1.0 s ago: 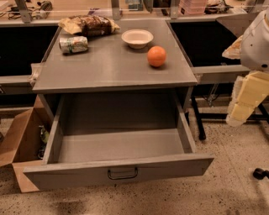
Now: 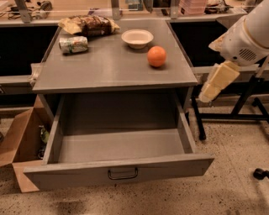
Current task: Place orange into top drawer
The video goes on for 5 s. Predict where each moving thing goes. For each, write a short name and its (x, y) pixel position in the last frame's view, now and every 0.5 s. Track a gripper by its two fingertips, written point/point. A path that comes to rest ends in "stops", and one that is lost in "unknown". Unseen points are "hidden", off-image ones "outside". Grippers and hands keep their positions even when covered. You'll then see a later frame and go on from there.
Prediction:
robot gripper with yellow fingers: (204, 99)/(210, 46) (186, 93)/(198, 50) (182, 89)/(195, 48) (173, 77)/(189, 42) (166, 71)/(186, 40) (161, 67)/(183, 40) (153, 64)/(175, 38) (149, 63)/(165, 44) (145, 63)/(154, 50) (145, 62)/(152, 49) (144, 62)/(150, 49)

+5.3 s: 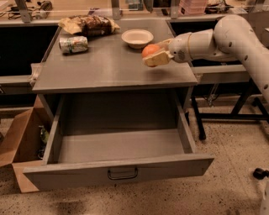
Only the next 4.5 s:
orange: (152, 55) (148, 68) (144, 89) (140, 107) (140, 113) (141, 120) (142, 126) stops
robot gripper with yellow fingers: (144, 61)/(149, 48) (141, 76)/(145, 60) (136, 98)/(141, 80) (132, 117)/(138, 97) (132, 122)/(138, 104) (133, 128)/(139, 111) (135, 134)/(141, 119) stops

